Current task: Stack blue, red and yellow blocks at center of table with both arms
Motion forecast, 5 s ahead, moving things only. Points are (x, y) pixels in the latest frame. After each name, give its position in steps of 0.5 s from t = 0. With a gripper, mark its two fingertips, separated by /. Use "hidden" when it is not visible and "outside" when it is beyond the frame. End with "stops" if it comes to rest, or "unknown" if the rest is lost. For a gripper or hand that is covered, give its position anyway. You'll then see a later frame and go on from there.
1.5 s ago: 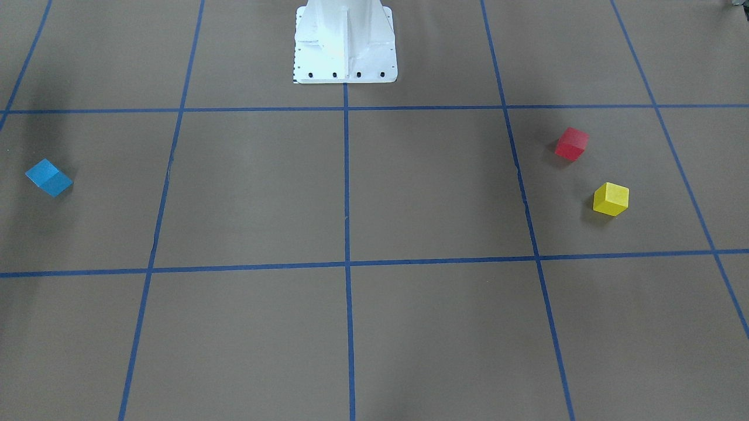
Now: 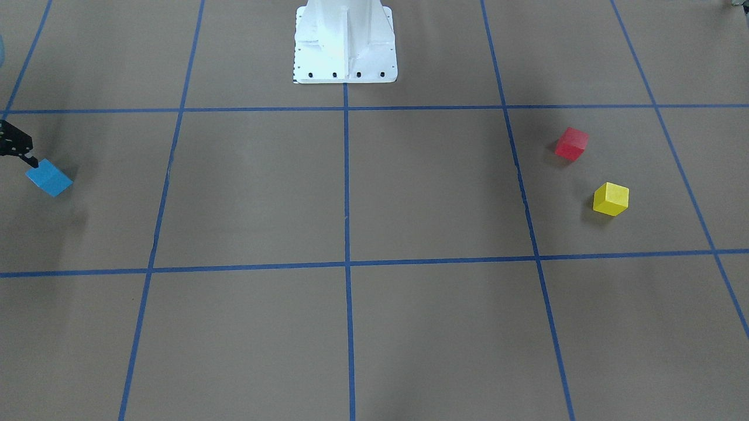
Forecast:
blue block: (49, 178) (49, 178) (49, 178) (49, 178) (55, 182) (112, 196) (227, 207) (329, 209) (342, 213) stops
robot's right gripper: (36, 167)/outside (48, 160)/(7, 185) (55, 160)/(18, 187) (67, 164)/(35, 191) (68, 173)/(50, 189) (108, 195)/(85, 210) (260, 198)/(236, 205) (347, 208)/(324, 211) (356, 213)/(333, 215) stops

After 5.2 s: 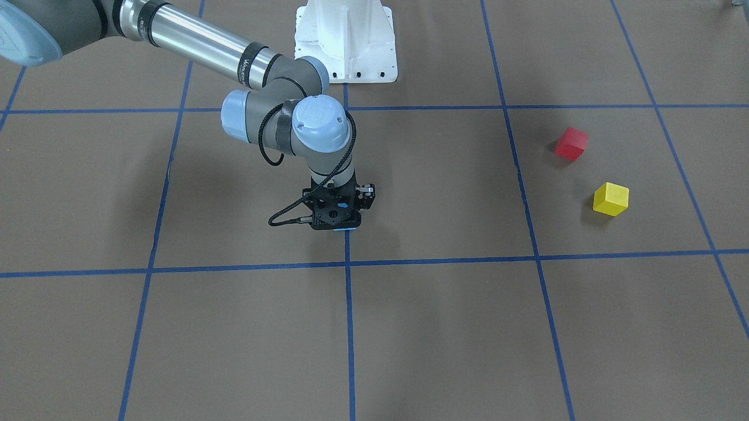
robot's left gripper: outside outside outside outside/(744, 125) outside/(729, 113) outside/(727, 111) outside/(718, 119) (717, 142)/(679, 141) (699, 146)/(662, 147) (675, 153)/(635, 154) (671, 148)/(629, 145)
robot's right gripper: (357, 215)/(334, 217) (364, 213)/(327, 216) (372, 208)/(330, 213) (334, 205)/(290, 211) (268, 203)/(224, 206) (228, 206)/(185, 207) (171, 206)/(126, 208) (101, 203)/(53, 208) (42, 196)/outside outside outside

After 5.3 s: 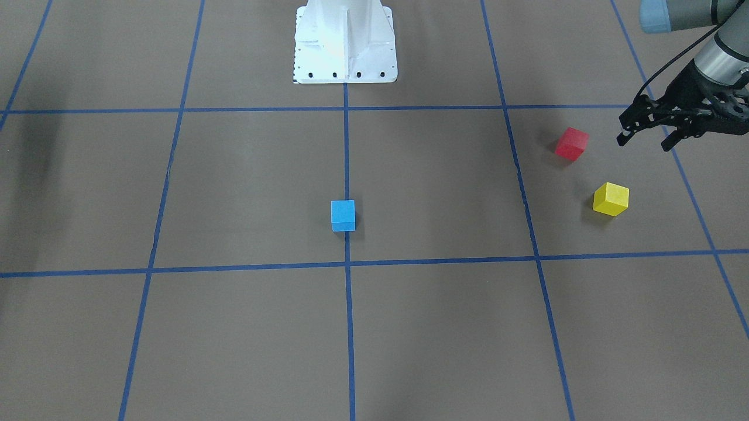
red block: (571, 144) (571, 144) (571, 144) (571, 144) (571, 144) (571, 144) (571, 144) (571, 144) (562, 145) (517, 151) (472, 157)
robot's left gripper: (664, 149)/(622, 144) (655, 152)/(612, 144) (636, 150)/(595, 139) (609, 146)/(571, 134) (598, 144)/(561, 131) (595, 147)/(559, 134) (591, 148)/(556, 136) (588, 151)/(555, 138) (579, 150)/(558, 142) (553, 153)/(530, 147) (488, 153)/(463, 149)

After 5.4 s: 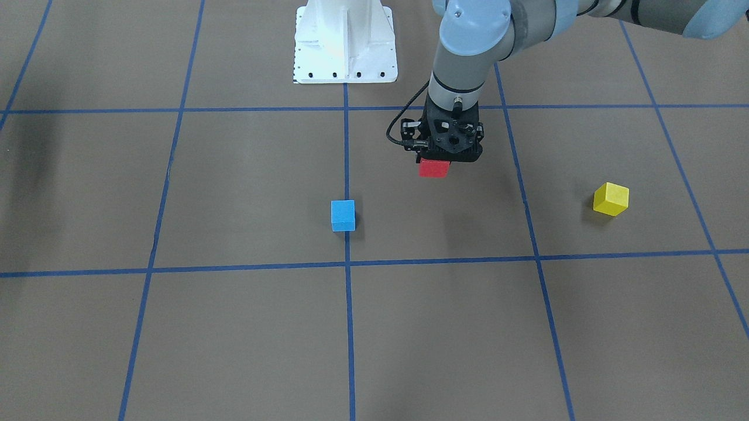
red block: (434, 163) (403, 181) (372, 199) (358, 203) (349, 201) (346, 202) (345, 202) (344, 205) stops
robot's left gripper: (446, 163)/(420, 161) (405, 181)/(379, 179) (383, 200)/(357, 198) (369, 210)/(343, 208) (361, 203)/(336, 203) (357, 202)/(332, 202) (357, 203)/(331, 205) (357, 204)/(332, 205) (357, 210)/(331, 210) stops

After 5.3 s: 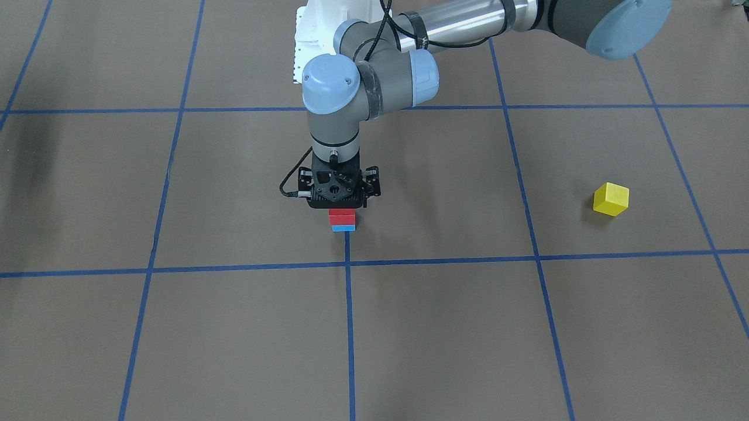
yellow block: (611, 199) (611, 199) (611, 199) (611, 199) (611, 199) (611, 199) (611, 199) (608, 199) (584, 199) (498, 195) (411, 192)
robot's left gripper: (363, 207)/(321, 207) (392, 172)/(347, 168) (535, 181)/(488, 171) (635, 208)/(591, 191) (637, 201)/(597, 184) (640, 201)/(601, 188) (640, 203)/(601, 190) (635, 206)/(600, 195) (605, 202)/(582, 195) (505, 185)/(479, 181) (401, 188)/(374, 186)

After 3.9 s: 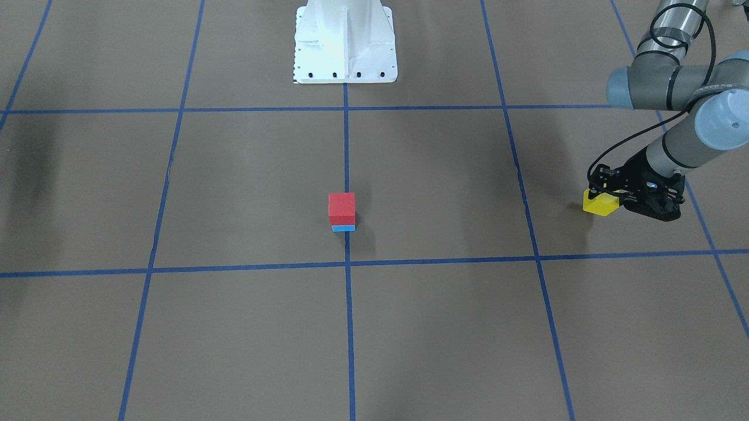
yellow block: (602, 200) (515, 196) (429, 192) (360, 190) (352, 193) (344, 196) (341, 196) stops
robot's left gripper: (616, 205)/(593, 198) (533, 189)/(507, 185) (418, 184)/(390, 182) (369, 196)/(341, 194) (359, 200)/(331, 198) (358, 200)/(331, 198) (358, 201)/(331, 200) (357, 200)/(330, 200) (355, 199)/(328, 199) (350, 205)/(323, 205) (350, 199)/(323, 199)

